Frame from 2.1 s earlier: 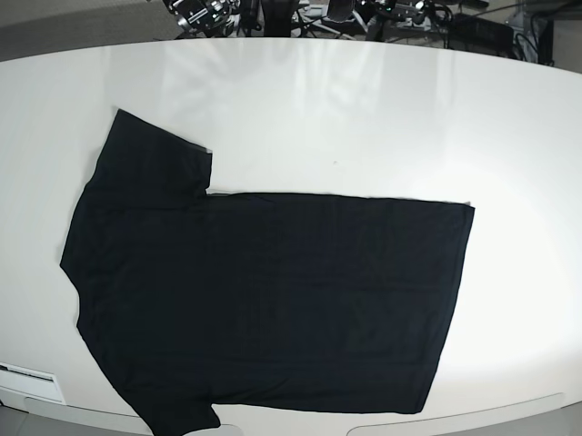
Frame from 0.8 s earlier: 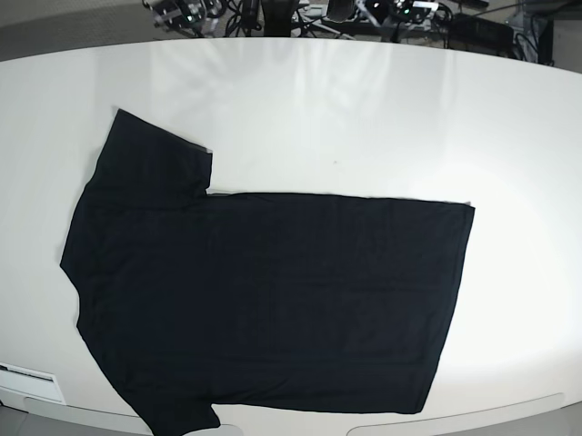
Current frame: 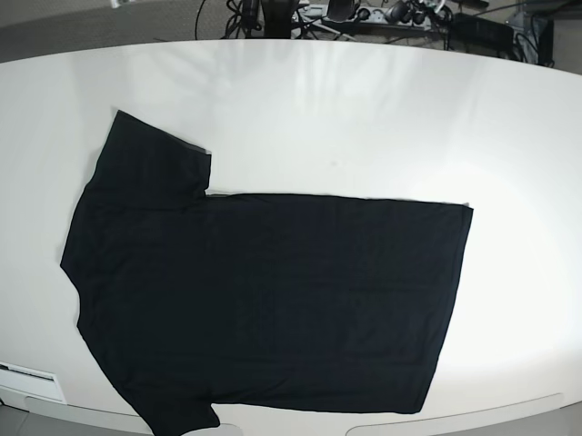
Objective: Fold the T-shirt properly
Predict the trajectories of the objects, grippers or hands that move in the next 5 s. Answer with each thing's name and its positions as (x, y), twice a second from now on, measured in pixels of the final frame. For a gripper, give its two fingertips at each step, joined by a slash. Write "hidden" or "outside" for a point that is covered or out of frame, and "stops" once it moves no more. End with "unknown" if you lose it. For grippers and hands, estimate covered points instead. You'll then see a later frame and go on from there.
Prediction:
black printed T-shirt: (252, 285) (252, 285) (252, 285) (252, 285) (251, 286) (257, 279) (263, 272) (266, 234) (266, 191) (265, 193) (263, 223)
robot's left gripper: outside (466, 52)/(465, 52) (468, 131)/(467, 130) (470, 181)/(469, 153) (425, 224)/(429, 199) (422, 227)/(423, 206) (440, 195)/(440, 193) (460, 152)/(460, 149) (460, 78)/(461, 75) (450, 109)/(451, 106) (463, 209)/(462, 207)
robot's right gripper: outside (100, 44)/(99, 45) (136, 107)/(134, 109) (159, 101)/(157, 102) (161, 86)/(140, 108) (156, 132)/(140, 147) (134, 156)/(132, 158) (104, 105)/(102, 107) (101, 33)/(99, 36) (90, 43)/(87, 45) (86, 150)/(83, 151)

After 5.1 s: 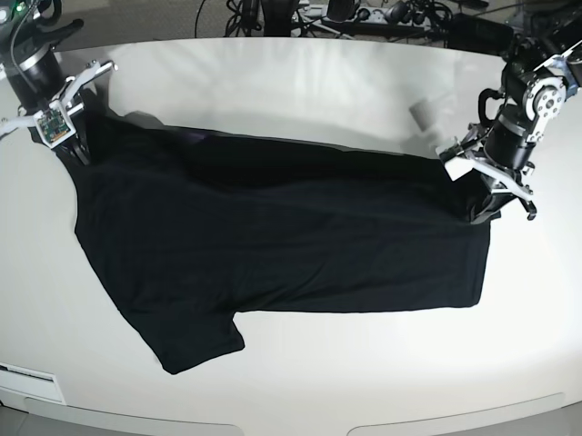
black printed T-shirt: (263, 229) (268, 233) (268, 233) (268, 233) (267, 217) (266, 179) (271, 159) (276, 157) (267, 154) (256, 148) (252, 144)
robot's left gripper: (465, 217)/(464, 215) (465, 219)/(463, 217) (512, 247)/(487, 231) (469, 226)/(469, 225) (435, 202)/(435, 202) (429, 114)/(429, 113) (454, 114)/(454, 113) (446, 121)/(446, 121) (465, 156)/(463, 154) (477, 167)/(475, 166) (516, 213)/(516, 213)
robot's right gripper: (92, 163)/(89, 165) (131, 196)/(128, 199) (116, 224)/(83, 239) (127, 203)/(126, 204) (134, 150)/(133, 151) (109, 89)/(108, 90) (95, 81)/(94, 81) (162, 113)/(161, 114) (151, 94)/(150, 95) (148, 71)/(147, 71) (135, 95)/(120, 100)

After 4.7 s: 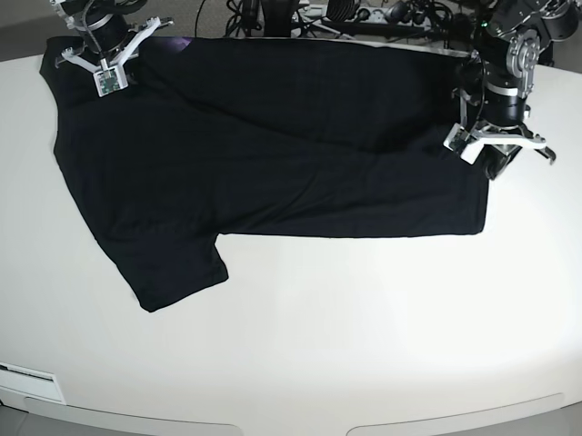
black printed T-shirt: (253, 144) (252, 143) (252, 143) (253, 143) (253, 143) (253, 143) (255, 142) (262, 139) (266, 124) (274, 110) (263, 100)
robot's left gripper: (486, 176)/(484, 174) (528, 218)/(528, 218) (516, 209)/(505, 218) (449, 212)/(443, 215) (452, 213)/(451, 213) (452, 211)/(451, 212) (452, 211)/(451, 212) (458, 235)/(457, 235) (455, 207)/(455, 206) (490, 191)/(490, 190) (473, 142)/(472, 140)
robot's right gripper: (144, 68)/(142, 69) (122, 100)/(107, 106) (121, 105)/(105, 110) (117, 122)/(101, 128) (133, 252)/(106, 256) (135, 292)/(116, 288) (165, 284)/(156, 283) (161, 265)/(160, 266) (110, 196)/(108, 198) (93, 156)/(92, 158) (93, 152)/(91, 153)

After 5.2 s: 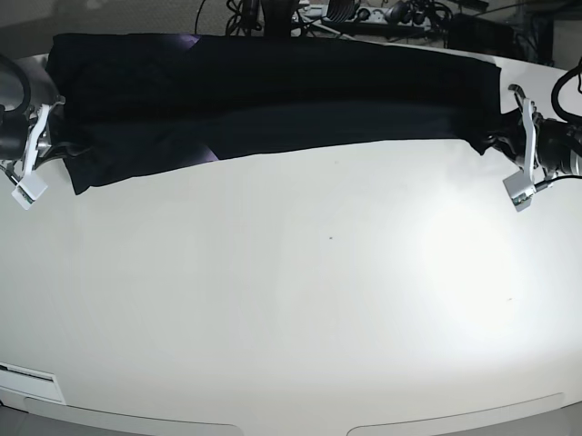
black printed T-shirt: (259, 97) (252, 95) (255, 101) (255, 113) (217, 133) (215, 134) (215, 134) (261, 143) (271, 148) (278, 154) (253, 155)
robot's left gripper: (471, 131)/(471, 130) (475, 114)/(464, 86) (510, 164)/(486, 143) (553, 211)/(526, 204) (524, 175)/(503, 171) (462, 108)/(446, 104) (403, 121)/(387, 119) (445, 136)/(443, 136) (500, 169)/(498, 169) (477, 183)/(476, 182) (362, 178)/(360, 176)
robot's right gripper: (92, 149)/(91, 151) (99, 156)/(80, 177) (152, 135)/(151, 136) (144, 135)/(143, 136) (69, 192)/(68, 191) (75, 235)/(51, 231) (80, 230)/(56, 228) (142, 230)/(119, 238) (174, 180)/(173, 181) (172, 164)/(171, 164) (174, 159)/(173, 160)

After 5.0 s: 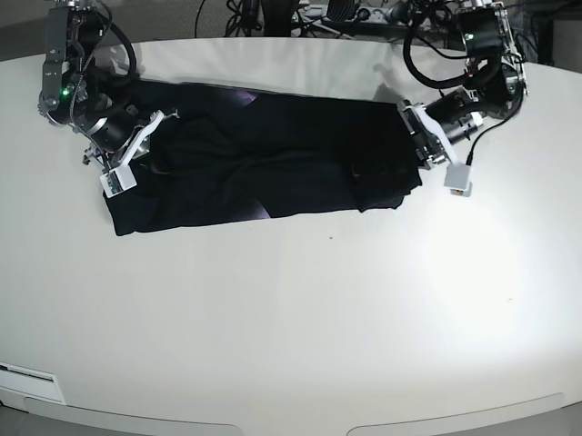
black printed T-shirt: (250, 154) (242, 155) (242, 155) (245, 155) (253, 156) (248, 157) (180, 175) (182, 197) (233, 178) (278, 160) (322, 143)
robot's left gripper: (358, 176)/(356, 174) (336, 193)/(321, 177) (351, 189)/(351, 188) (358, 181)/(358, 181) (377, 178)/(377, 178) (373, 176)/(373, 176) (378, 176)/(377, 175) (378, 173)/(376, 172) (378, 172)/(376, 171) (377, 174)/(376, 173) (389, 179)/(387, 178)
robot's right gripper: (174, 159)/(173, 160) (188, 154)/(164, 166) (195, 152)/(171, 165) (167, 199)/(138, 214) (123, 169)/(102, 165) (189, 158)/(181, 160) (89, 209)/(84, 210) (154, 216)/(148, 218) (223, 201)/(217, 204) (361, 92)/(338, 133) (381, 144)/(357, 198)

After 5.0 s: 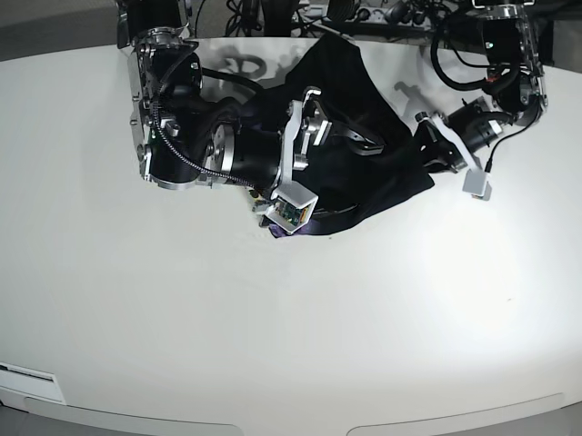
black printed T-shirt: (322, 143) (319, 144) (319, 144) (325, 181) (330, 205) (334, 185) (332, 181) (329, 145) (333, 143) stops
robot's left gripper: (389, 179)/(387, 178) (449, 195)/(449, 195) (309, 97)/(309, 96) (359, 158)/(359, 157) (365, 159)/(365, 159) (378, 131)/(377, 131) (388, 162)/(387, 162) (393, 241)/(392, 241) (411, 267)/(411, 266) (438, 127)/(437, 127) (403, 170)/(403, 170)
robot's right gripper: (381, 144)/(357, 198) (362, 218)/(340, 250) (311, 260)/(311, 261) (242, 189)/(241, 190) (241, 219)/(239, 220) (330, 277)/(329, 278) (289, 218)/(288, 219) (265, 126)/(264, 127) (247, 204)/(246, 204) (248, 150)/(247, 151) (263, 116)/(262, 117)

